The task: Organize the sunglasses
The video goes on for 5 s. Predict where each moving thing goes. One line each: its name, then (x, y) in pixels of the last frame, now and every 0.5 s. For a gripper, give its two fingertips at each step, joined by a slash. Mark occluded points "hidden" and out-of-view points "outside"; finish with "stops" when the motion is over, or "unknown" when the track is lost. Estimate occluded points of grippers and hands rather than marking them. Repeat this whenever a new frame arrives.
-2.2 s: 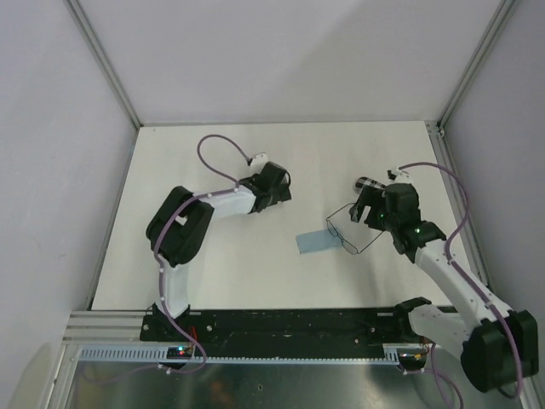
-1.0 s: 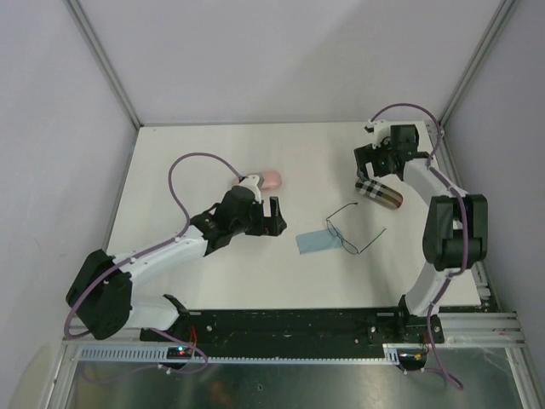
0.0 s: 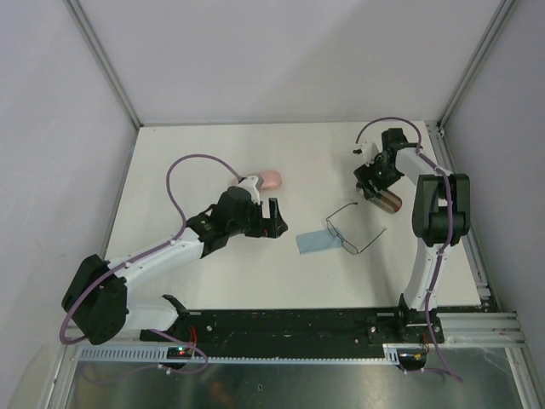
plaid glasses case: (379, 196) (361, 185) (308, 152) (278, 180) (283, 178) (280, 183) (280, 185) (281, 192) (283, 205) (280, 212) (286, 209)
robot's left gripper: (261, 224)/(286, 226) (256, 217)/(281, 218) (261, 201)/(282, 206) (264, 183)/(278, 191) (270, 185)/(279, 188) (274, 184)/(280, 187) (276, 185)/(280, 186) (275, 192)/(279, 193) (269, 207)/(280, 205) (264, 216)/(276, 213) (276, 209)/(282, 208)
robot's right gripper: (367, 198)/(381, 188) (357, 180)/(371, 175) (295, 149)/(303, 151) (275, 169)/(278, 177) (281, 167)/(278, 174) (277, 173)/(274, 179) (276, 174)/(274, 178) (278, 180)/(282, 184) (282, 197)/(296, 200) (286, 202)/(305, 206) (311, 201)/(321, 204)

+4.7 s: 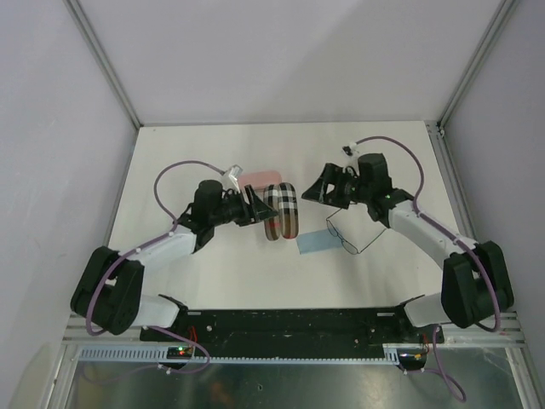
plaid glasses case: (281, 211) (291, 206) (295, 205) (287, 217) (272, 230) (263, 223) (259, 220) stops
thin wire-frame glasses: (352, 230) (352, 230) (352, 230) (352, 230) (352, 230) (352, 230) (352, 230) (352, 230) (365, 220) (370, 216) (370, 216)
robot's left gripper: (266, 214)/(276, 212) (280, 206)/(283, 206) (281, 203)/(282, 207) (245, 211)/(257, 208) (231, 226)/(247, 218) (228, 229)/(245, 219) (240, 232)/(259, 229) (285, 241)/(295, 246) (301, 242)/(310, 247) (298, 248)/(306, 251) (293, 252)/(301, 255)
robot's right gripper: (303, 196)/(318, 200) (306, 203)/(310, 201) (298, 206)/(298, 206) (282, 214)/(282, 214) (261, 226)/(261, 226) (258, 206)/(265, 210) (280, 200)/(290, 202) (318, 234)/(321, 235) (345, 229)/(348, 230) (339, 236)/(346, 237) (338, 240)/(343, 241)

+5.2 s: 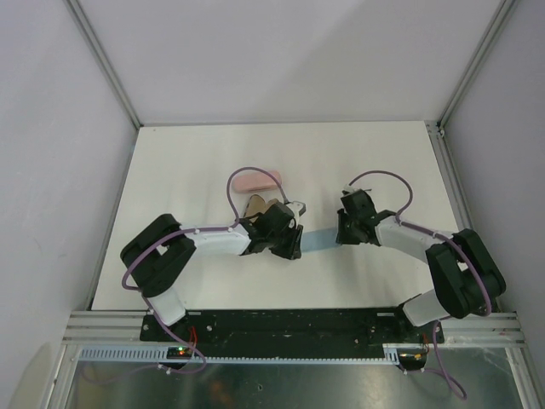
light blue cleaning cloth: (321, 239) (321, 241) (322, 241) (322, 242) (323, 242) (321, 241) (312, 237) (298, 216) (279, 205) (261, 211) (258, 213)
robot's left gripper: (293, 253)/(300, 255) (294, 252)/(301, 255) (301, 248)/(305, 249) (304, 246)/(304, 246) (303, 245)/(303, 245) (303, 245)/(303, 245) (294, 243)/(294, 243) (285, 221)/(285, 221) (262, 207)/(262, 207) (250, 222)/(250, 222) (250, 228)/(250, 228)
robot's right gripper: (338, 240)/(340, 241) (337, 244)/(339, 244) (339, 247)/(341, 247) (343, 245)/(350, 246) (340, 252)/(346, 252) (335, 251)/(335, 251) (331, 238)/(331, 238) (317, 212)/(317, 212) (291, 193)/(291, 193) (271, 198)/(271, 198) (268, 200)/(268, 200)

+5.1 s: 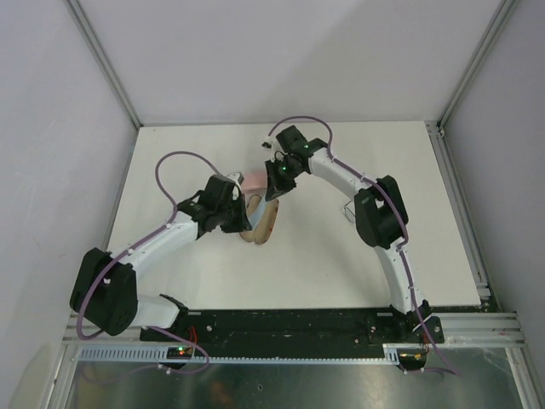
plaid glasses case: (259, 220) (259, 220) (261, 219) (266, 221) (272, 222) (273, 223) stops
light blue cleaning cloth: (258, 213) (261, 215) (264, 219) (271, 223) (277, 224) stops
robot's left gripper: (250, 228)/(250, 228) (254, 230)/(254, 230) (261, 236)/(261, 236) (269, 240)/(269, 240) (272, 242)/(272, 242) (273, 242)/(273, 242) (273, 242)/(273, 242) (270, 244)/(270, 244) (264, 243)/(272, 244) (265, 231)/(277, 231) (244, 206)/(260, 202)
robot's right gripper: (268, 200)/(268, 200) (268, 203)/(268, 203) (274, 204)/(274, 204) (282, 214)/(282, 214) (288, 217)/(288, 217) (293, 217)/(293, 217) stops

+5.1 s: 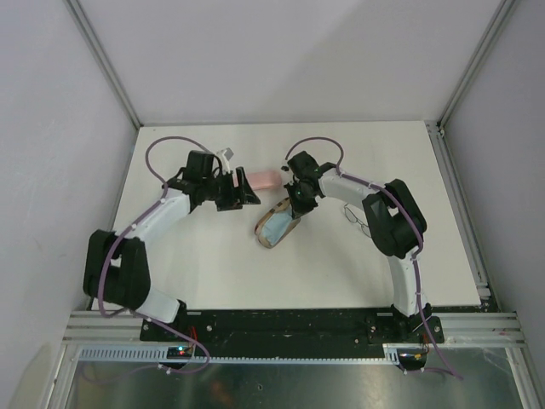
thin wire-frame glasses: (370, 216) (370, 216) (370, 216) (370, 216) (370, 216) (363, 219) (337, 232) stops
robot's left gripper: (243, 207)/(260, 202) (250, 213)/(264, 206) (257, 223)/(270, 216) (257, 221)/(270, 214) (240, 204)/(259, 196) (248, 203)/(270, 201) (257, 210)/(279, 211) (289, 224)/(311, 230) (303, 233)/(319, 233) (310, 228)/(321, 227) (315, 229)/(320, 228)
robot's right gripper: (295, 217)/(295, 217) (292, 217)/(295, 216) (291, 212)/(298, 209) (308, 193)/(320, 190) (348, 213)/(368, 210) (345, 223)/(348, 223) (310, 227)/(321, 225) (341, 217)/(350, 219) (372, 237)/(382, 247) (365, 241)/(372, 253) (360, 241)/(364, 248)

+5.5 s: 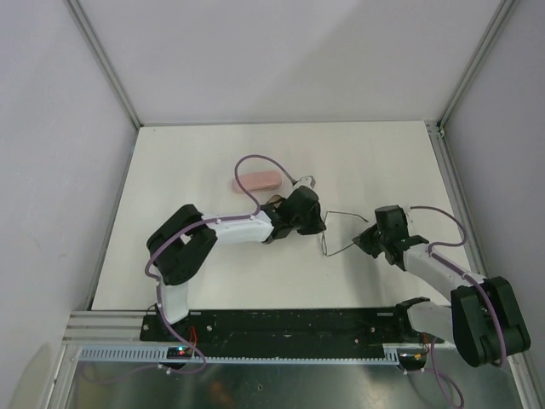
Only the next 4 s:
thin wire-frame glasses: (341, 233) (339, 240) (338, 241) (331, 246) (327, 248) (327, 248) (322, 250) (312, 251) (312, 252)
robot's left gripper: (325, 228)/(325, 228) (335, 236)/(335, 236) (333, 235)/(333, 235) (319, 241)/(319, 241) stops
robot's right gripper: (354, 240)/(354, 240) (338, 234)/(338, 234) (345, 223)/(354, 227) (349, 231)/(362, 232) (338, 245)/(350, 244) (340, 242)/(352, 241) (337, 250)/(339, 249) (316, 247)/(322, 247) (319, 237)/(331, 239)

